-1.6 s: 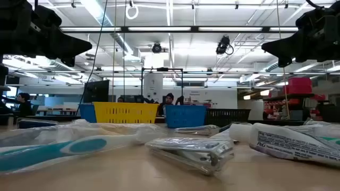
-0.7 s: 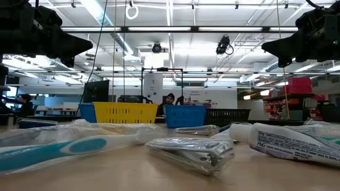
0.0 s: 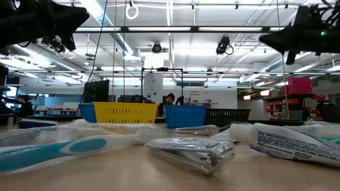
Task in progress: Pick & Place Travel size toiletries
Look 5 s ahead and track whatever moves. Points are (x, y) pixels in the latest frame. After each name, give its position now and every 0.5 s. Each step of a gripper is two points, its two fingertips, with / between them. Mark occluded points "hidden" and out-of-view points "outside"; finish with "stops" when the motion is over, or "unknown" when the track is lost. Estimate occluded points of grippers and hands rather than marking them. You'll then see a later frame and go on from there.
wrapped red and white toothbrush: (85, 125) (85, 125) (85, 125) (85, 125) (85, 125) (90, 115) (112, 63) (110, 68) (113, 94) (110, 106) (111, 107)
yellow basket: (126, 115) (126, 115) (126, 115) (127, 114) (132, 114) (137, 115) stops
robot's left gripper: (90, 16)/(87, 12) (106, 23)/(102, 14) (110, 53)/(102, 44) (88, 108)/(76, 104) (86, 135)/(71, 136) (88, 125)/(86, 125) (121, 62)/(120, 62) (118, 69)/(119, 69) (118, 95)/(118, 95) (113, 106)/(114, 107) (119, 96)/(122, 97)
robot's right gripper: (258, 36)/(258, 37) (236, 15)/(234, 21) (207, 47)/(207, 52) (206, 48)/(206, 53) (206, 48)/(206, 53) (206, 49)/(206, 53) (207, 50)/(206, 55) (207, 52)/(207, 56) stops

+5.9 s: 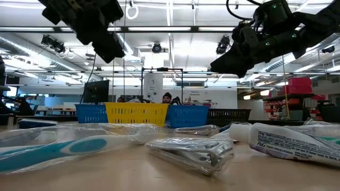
dark blue razor: (37, 124) (37, 124) (37, 124) (40, 119) (78, 85) (139, 45) (144, 71) (142, 101) hidden hidden hidden
robot's left gripper: (122, 55)/(116, 47) (88, 79)/(69, 71) (47, 140)/outside (35, 143)/(18, 144) (103, 84)/(98, 83) (141, 40)/(141, 39) (146, 72)/(146, 72) (141, 108)/(141, 107) (136, 114)/(137, 114) (146, 75)/(148, 73) (128, 42)/(127, 38)
robot's right gripper: (211, 66)/(211, 70) (211, 65)/(211, 70) (211, 66)/(211, 70) (211, 66)/(211, 70) (211, 66)/(211, 71) (212, 70)/(213, 74) (213, 71)/(214, 76) (213, 71)/(214, 75) (213, 70)/(214, 76) (211, 63)/(211, 68) (204, 39)/(204, 44)

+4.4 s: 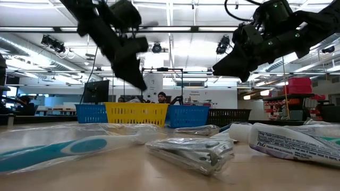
wrapped nail clipper: (198, 130) (198, 130) (198, 130) (198, 130) (198, 130) (197, 130) (179, 90) (183, 96) (186, 105) hidden hidden
robot's left gripper: (145, 89)/(147, 88) (131, 41)/(130, 37) (124, 49)/(122, 45) stops
robot's right gripper: (213, 68)/(213, 73) (205, 43)/(205, 48) (183, 42)/(185, 47) (183, 99)/(188, 103) (194, 125)/(199, 125) (198, 136)/(200, 135) (174, 88)/(174, 89) (172, 80)/(175, 81) (183, 105)/(187, 106) (179, 113)/(185, 113) (173, 90)/(180, 92)

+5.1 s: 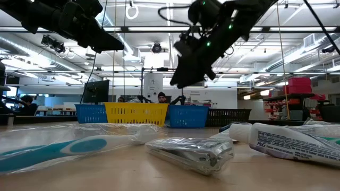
small toothpaste tube: (241, 136) (241, 136) (241, 136) (241, 136) (241, 136) (248, 133) (248, 129) (235, 100) (220, 74) (226, 100) (222, 114)
robot's left gripper: (124, 48)/(122, 45) (124, 48)/(122, 45) (124, 48)/(122, 45) (123, 49)/(120, 45) (130, 57)/(129, 54) (130, 57)/(129, 54) (130, 57)/(128, 54) (130, 56)/(129, 54) (131, 54)/(130, 51) stops
robot's right gripper: (171, 83)/(178, 86) (179, 69)/(182, 77) (208, 69)/(204, 78) (214, 69)/(208, 78) (247, 109)/(226, 113) (258, 140)/(230, 137) (246, 140)/(235, 138) (214, 90)/(211, 91) (209, 69)/(212, 66) (214, 103)/(216, 101) (214, 111)/(219, 109)

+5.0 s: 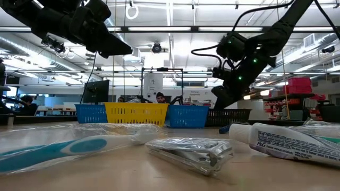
wrapped teal and white toothbrush: (77, 147) (77, 147) (77, 147) (77, 147) (77, 149) (84, 138) (100, 50) (110, 69) (114, 95) (110, 104) (110, 107)
robot's left gripper: (132, 52)/(131, 49) (130, 38)/(127, 31) (150, 23)/(146, 12) (133, 85)/(129, 67) (112, 152)/(107, 148) (95, 156)/(93, 157) (114, 50)/(114, 50) (119, 68)/(119, 69) (121, 96)/(121, 96) (114, 96)/(116, 99) (130, 74)/(131, 73)
robot's right gripper: (214, 111)/(219, 109) (193, 82)/(199, 83) (191, 79)/(196, 79) (189, 74)/(193, 75) (189, 74)/(192, 75) (188, 73)/(192, 74) (187, 72)/(191, 72) (184, 63)/(188, 62) (184, 63)/(188, 63) (184, 63)/(188, 63) (181, 63)/(183, 63)

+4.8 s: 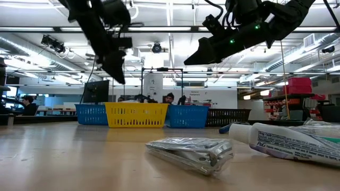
dark blue razor: (236, 128) (236, 128) (236, 128) (236, 128) (233, 128) (211, 106) (181, 73) stops
robot's left gripper: (121, 82)/(124, 84) (122, 54)/(119, 51) (110, 52)/(107, 48) (113, 48)/(111, 44) (114, 48)/(111, 44) (113, 48)/(111, 44) (119, 25)/(114, 15) (151, 54)/(149, 48) (166, 60)/(166, 55) (168, 54)/(169, 49) (161, 70)/(162, 67)
robot's right gripper: (184, 63)/(187, 63) (181, 54)/(180, 56) (205, 85)/(202, 86) (233, 116)/(227, 113) (236, 135)/(228, 131) (213, 119)/(213, 119) (177, 74)/(177, 74) (176, 74)/(176, 74) (177, 76)/(177, 76) (178, 76)/(177, 76) (176, 72)/(176, 73)

